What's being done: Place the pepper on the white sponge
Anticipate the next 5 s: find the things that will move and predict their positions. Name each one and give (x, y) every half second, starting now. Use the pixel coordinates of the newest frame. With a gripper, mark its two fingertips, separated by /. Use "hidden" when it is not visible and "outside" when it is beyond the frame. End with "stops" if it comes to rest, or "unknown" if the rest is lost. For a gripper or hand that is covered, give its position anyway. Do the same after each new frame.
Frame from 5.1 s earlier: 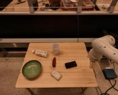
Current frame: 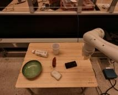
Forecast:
robot's right gripper: (85, 60)/(82, 53) (83, 59)/(80, 53) (80, 58)/(77, 52) (82, 59)/(78, 53) (81, 58)/(76, 52) (80, 59)/(76, 53) (78, 57)/(74, 51) (76, 57)/(71, 52) (72, 58)/(67, 52) (73, 58)/(68, 52) (70, 58)/(65, 52)

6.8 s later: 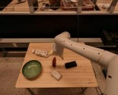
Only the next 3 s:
robot's right gripper: (61, 59)/(49, 56) (59, 60)/(47, 61) (59, 59)/(48, 60) (58, 61)/(47, 62) (56, 62)/(50, 62) stops

